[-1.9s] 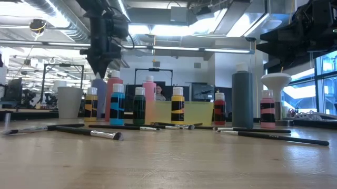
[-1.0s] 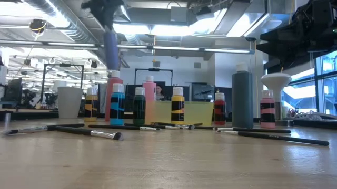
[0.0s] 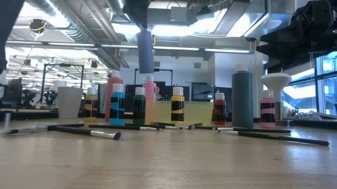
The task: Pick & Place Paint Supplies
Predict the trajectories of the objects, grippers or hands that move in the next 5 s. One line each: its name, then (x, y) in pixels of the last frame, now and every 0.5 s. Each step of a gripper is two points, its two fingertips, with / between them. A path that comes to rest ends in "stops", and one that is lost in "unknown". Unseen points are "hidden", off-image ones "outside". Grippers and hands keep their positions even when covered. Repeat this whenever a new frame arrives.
purple paint bottle: (145, 48) (148, 60) (150, 71) (151, 81) (149, 92) (148, 96) stops
robot's left gripper: (143, 31)/(145, 29) (147, 43)/(149, 41) (150, 53)/(152, 52) (150, 63)/(152, 62) (148, 73)/(150, 73) (147, 76)/(149, 75) (144, 75)/(146, 75) (145, 69)/(146, 69) (149, 25)/(150, 25) outside (83, 4)/outside
robot's right gripper: (260, 40)/(256, 49) (260, 43)/(256, 52) (260, 43)/(256, 52) (261, 45)/(257, 54) (261, 45)/(257, 54) (261, 45)/(257, 54) (261, 45)/(257, 54) (261, 45)/(257, 54) (261, 45)/(257, 54) outside/(269, 8) outside

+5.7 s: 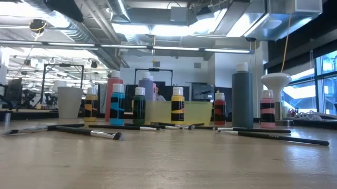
robot's left gripper: (83, 22)/(82, 19) (86, 35)/(85, 34) (93, 41)/(91, 42) (104, 43)/(102, 44) (109, 46)/(107, 46) (110, 42)/(107, 41) (116, 37)/(114, 35) (117, 40)/(114, 37) (116, 39)/(112, 36) (116, 39)/(112, 36) (109, 44)/(102, 42)
robot's right gripper: outside (227, 5)/(227, 16) (242, 58)/(240, 64) (239, 102)/(237, 103) (231, 108)/(230, 109) (226, 110)/(227, 111) (214, 118)/(221, 122) (217, 132)/(224, 133) (218, 133)/(224, 133) (210, 133)/(219, 133) (209, 133)/(220, 133)

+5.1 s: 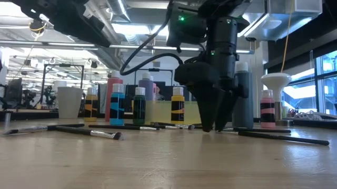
black-handled brush: (273, 137) (273, 137) (273, 137) (274, 138) (271, 126) (254, 84) (161, 19) (122, 4) stops
robot's left gripper: (108, 45)/(102, 42) (107, 44)/(100, 41) (107, 44)/(100, 41) (107, 45)/(100, 42) (106, 46)/(99, 43) (109, 39)/(103, 36) outside outside outside outside outside
robot's right gripper: (209, 134)/(221, 134) (218, 135)/(230, 135) (220, 135)/(228, 134) (224, 135)/(227, 135) (225, 135)/(225, 135) (213, 82)/(213, 82) outside outside outside stops

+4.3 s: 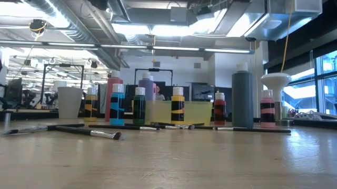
black-handled brush: (121, 3) (120, 2) hidden hidden hidden (67, 27) (72, 45) (70, 65) (68, 79) (67, 83) hidden
robot's left gripper: outside outside outside outside (98, 5)/(98, 5) (73, 26)/(74, 26) (76, 46)/(77, 46) (71, 64)/(71, 64) (71, 73)/(72, 73) (72, 74)/(74, 74) (86, 56)/(88, 55)
robot's right gripper: outside outside outside outside outside outside outside outside (181, 7)/(193, 0) (182, 17)/(194, 11) (182, 15)/(194, 9)

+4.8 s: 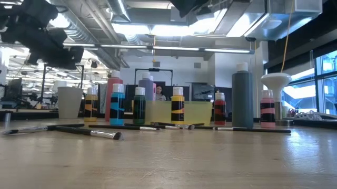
robot's left gripper: (75, 68)/(78, 68) (90, 50)/(92, 49) (89, 52)/(94, 48) (93, 50)/(97, 46) (93, 56)/(96, 52) (95, 55)/(98, 50) (96, 54)/(97, 49) (96, 58)/(97, 54) (97, 58)/(98, 52) (99, 66)/(99, 58) (95, 73)/(97, 71)
robot's right gripper: (182, 15)/(193, 9) (183, 14)/(194, 9) (184, 9)/(195, 4) (186, 11)/(195, 5) (186, 13)/(195, 7) (186, 13)/(195, 7) (187, 15)/(196, 8) (189, 19)/(198, 14) (192, 24)/(201, 21) stops

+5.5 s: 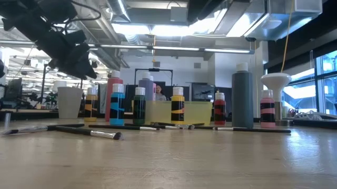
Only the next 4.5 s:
orange-yellow paint bottle with black tape: (91, 105) (91, 105) (91, 105) (91, 105) (91, 105) (91, 105) (92, 105) (92, 105) (89, 105) (89, 97)
robot's left gripper: (86, 80)/(95, 78) (85, 87)/(95, 88) (90, 91)/(98, 93) (90, 94)/(98, 96) (91, 96)/(99, 98) (93, 96)/(98, 97) (94, 96)/(97, 97) (93, 97)/(96, 98) (91, 97)/(93, 97) (94, 87)/(96, 88)

